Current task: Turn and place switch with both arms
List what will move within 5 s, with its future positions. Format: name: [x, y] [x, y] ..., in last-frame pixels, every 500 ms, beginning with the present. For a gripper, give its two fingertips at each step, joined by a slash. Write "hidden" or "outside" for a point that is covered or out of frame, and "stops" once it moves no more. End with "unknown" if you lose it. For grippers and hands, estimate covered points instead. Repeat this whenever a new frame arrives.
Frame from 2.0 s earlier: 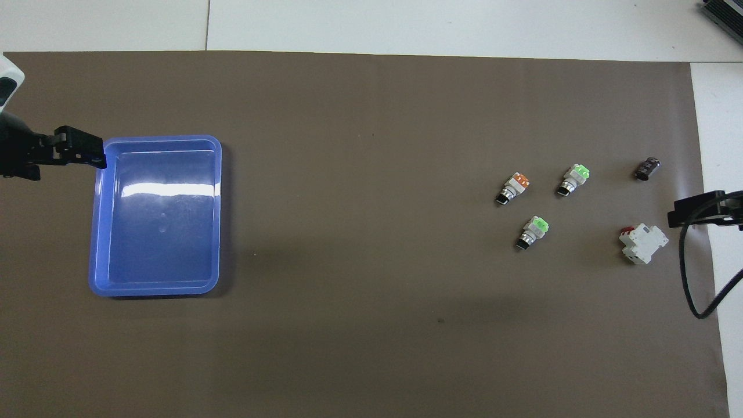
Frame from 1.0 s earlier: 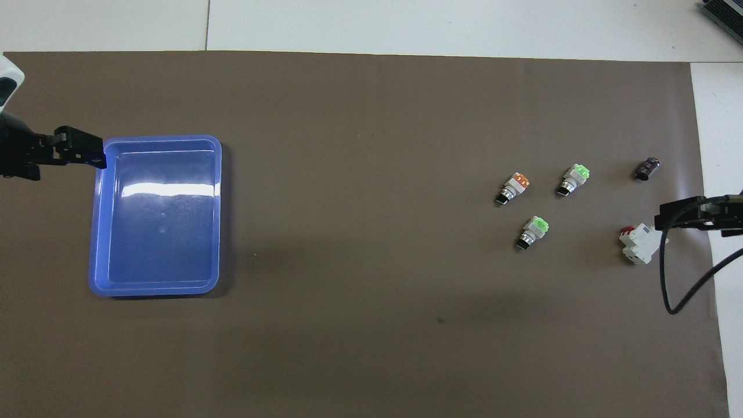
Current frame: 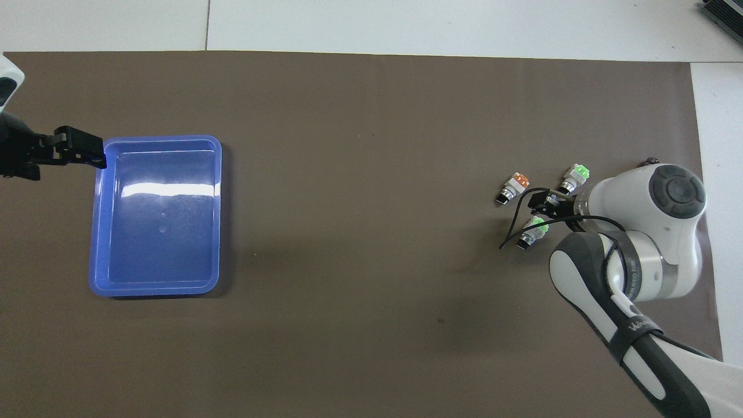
rotary switch with black knob and green-orange base: [533, 232] [533, 232] [533, 232] [533, 232] [533, 232] [533, 233] [538, 235] [527, 219] [496, 199] [403, 185] [345, 175]
robot's left gripper: [99, 161]/[35, 172] [99, 161]/[35, 172] [99, 161]/[35, 172] [99, 161]/[35, 172] [99, 161]/[35, 172] [99, 161]/[35, 172] [99, 161]/[35, 172] [99, 161]/[35, 172] [111, 160]/[52, 173] [194, 165]/[152, 191] [284, 179]/[252, 206]
robot's right gripper: [572, 230]/[534, 211] [560, 235]/[524, 216] [555, 232]/[521, 215] [551, 236]/[519, 220] [541, 238]/[510, 221] [546, 238]/[515, 220] [542, 233]/[527, 224] [529, 223]/[516, 210] [495, 209]/[486, 188] [403, 200]/[401, 175] [342, 189]/[344, 164]

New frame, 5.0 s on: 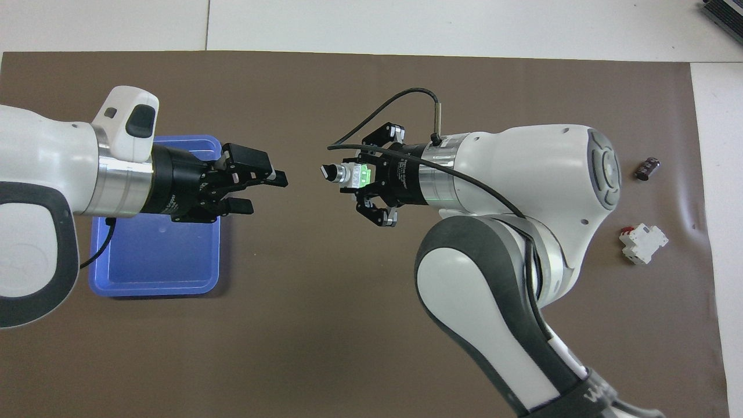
rotary switch with black knob and green-orange base: [347, 174] [316, 192] [311, 196] [310, 195] [311, 191] [310, 189] [311, 188] [313, 187] [315, 186] stops
robot's left gripper: [281, 178]/[248, 205] [301, 172]/[276, 196] [291, 187]/[276, 201] [279, 189]/[268, 204] [277, 182]/[270, 198] [278, 173]/[273, 188] [281, 169]/[275, 185] [290, 169]/[283, 187] [293, 173]/[288, 185] [297, 177]/[294, 183] [298, 179]/[296, 184]
robot's right gripper: [344, 188]/[346, 163] [314, 205]/[314, 180] [308, 210]/[308, 184] [308, 209]/[308, 184] [308, 204]/[309, 178] [307, 203]/[308, 178] [308, 203]/[309, 177] [309, 202]/[310, 177] [311, 201]/[312, 175] stops

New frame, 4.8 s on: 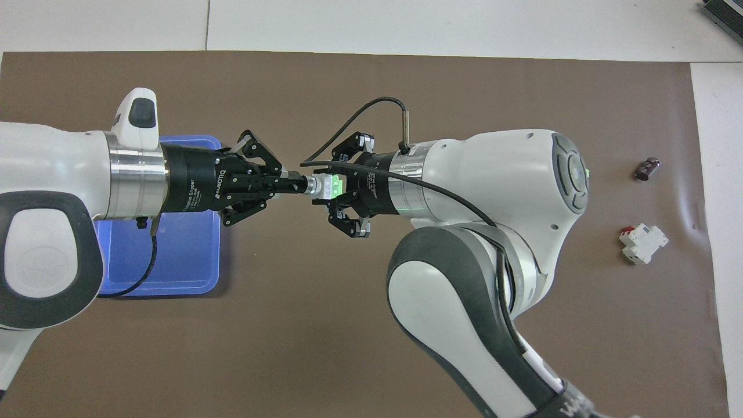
rotary switch with black knob and green-orange base: [319, 186] [322, 187] [324, 190] [326, 194] [327, 206] [326, 213] [323, 215] [307, 226] [207, 215] [140, 205] [138, 213]
robot's left gripper: [297, 178]/[295, 184] [300, 180]/[298, 185] [305, 184]/[301, 186] [308, 188]/[304, 188] [308, 205]/[304, 202] [309, 212]/[306, 208] [306, 213]/[302, 209] [294, 225]/[291, 221] [205, 215]/[202, 212] [111, 200]/[106, 199] [123, 209]/[118, 208]
robot's right gripper: [315, 200]/[317, 174] [317, 202]/[318, 176] [320, 205]/[321, 179] [322, 208]/[323, 182] [322, 222]/[322, 197] [323, 227]/[323, 202] [320, 228]/[320, 203] [323, 233]/[325, 173] [331, 238]/[330, 176] [337, 243]/[333, 181] [348, 248]/[340, 188]

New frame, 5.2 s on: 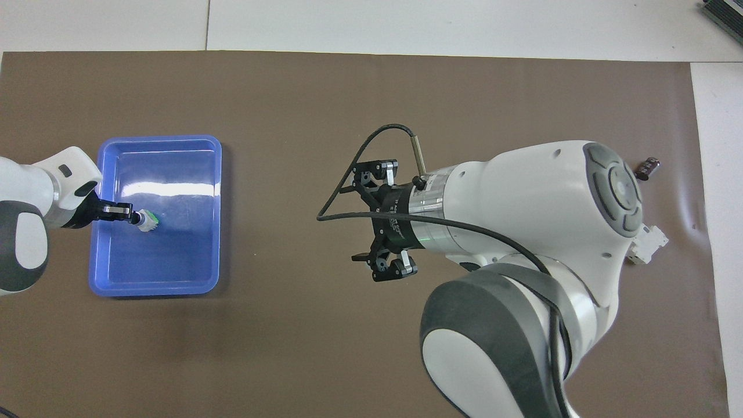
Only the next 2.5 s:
rotary switch with black knob and green-orange base: [144, 219] [165, 206] [172, 201] stops
robot's left gripper: [129, 215]/[121, 215] [153, 191]/[112, 190] [196, 180]/[147, 177] [125, 167]/[62, 172] [103, 171]/[40, 179] [104, 178]/[40, 186]
robot's right gripper: [354, 254]/[343, 193] [419, 241]/[389, 190] [534, 198]/[483, 178] [678, 194]/[618, 187] [736, 198]/[668, 193] [728, 201]/[661, 196]

